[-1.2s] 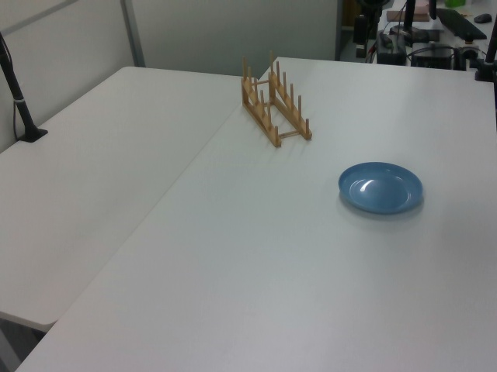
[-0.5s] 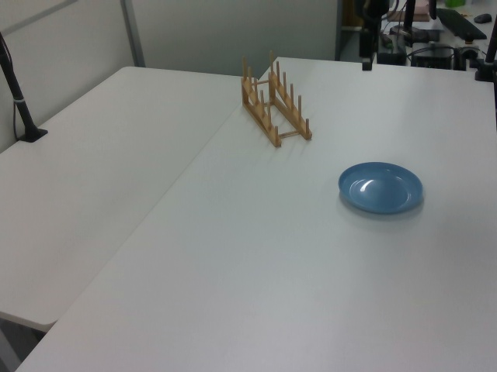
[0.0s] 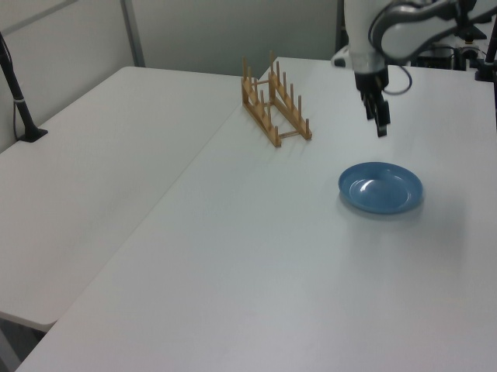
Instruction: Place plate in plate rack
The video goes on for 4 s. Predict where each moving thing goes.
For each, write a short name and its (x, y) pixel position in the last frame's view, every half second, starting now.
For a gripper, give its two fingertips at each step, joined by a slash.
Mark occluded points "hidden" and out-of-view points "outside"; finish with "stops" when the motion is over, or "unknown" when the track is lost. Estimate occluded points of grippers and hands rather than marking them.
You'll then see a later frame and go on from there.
blue plate: (381, 188) (380, 187) (361, 170) (317, 93) (292, 54) (281, 51) (278, 64) (280, 85) (280, 90)
gripper: (372, 121)/(382, 137) (370, 161)/(373, 165) (350, 136)/(351, 137) (327, 62)/(327, 63) (309, 19)/(309, 19) (303, 27)/(303, 28) (299, 38)/(298, 40) (295, 55)/(293, 58) (302, 34)/(283, 55)

